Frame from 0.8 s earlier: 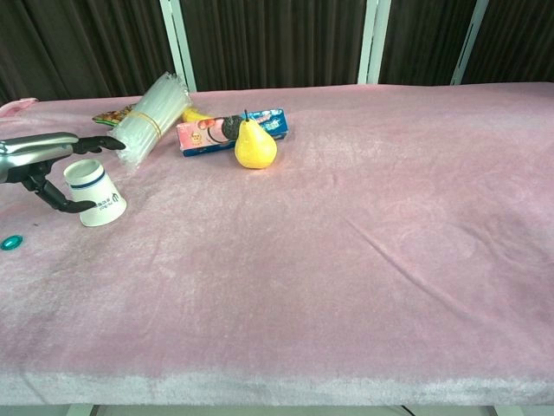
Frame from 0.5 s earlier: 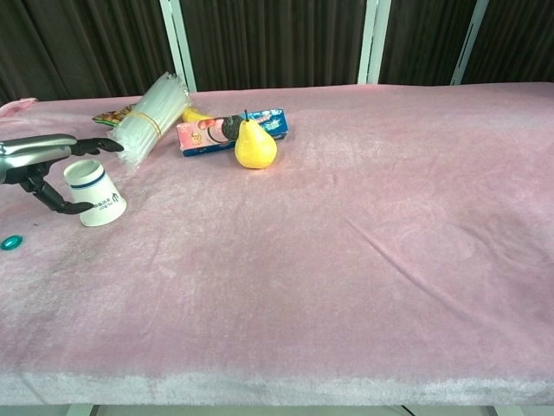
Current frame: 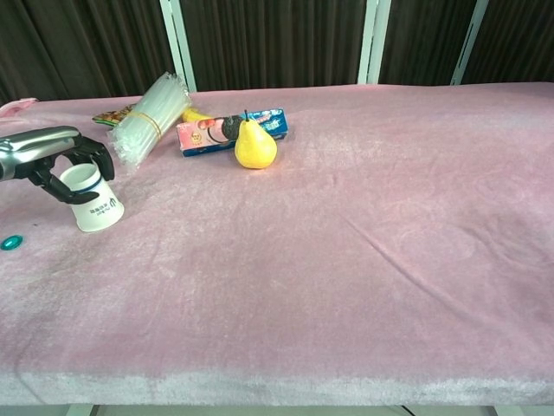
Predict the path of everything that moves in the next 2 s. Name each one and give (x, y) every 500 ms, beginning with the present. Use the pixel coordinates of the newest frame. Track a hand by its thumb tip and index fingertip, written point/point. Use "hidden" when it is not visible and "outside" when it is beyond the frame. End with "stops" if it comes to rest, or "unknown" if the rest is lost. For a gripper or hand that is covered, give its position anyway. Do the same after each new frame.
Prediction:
white paper cup: (92, 198) (41, 207) (1, 216) (3, 222) (3, 222)
five-fingered robot hand: (98, 195)/(111, 178) (45, 198)/(55, 183) (4, 205)/(16, 183) (4, 221)/(36, 164) outside

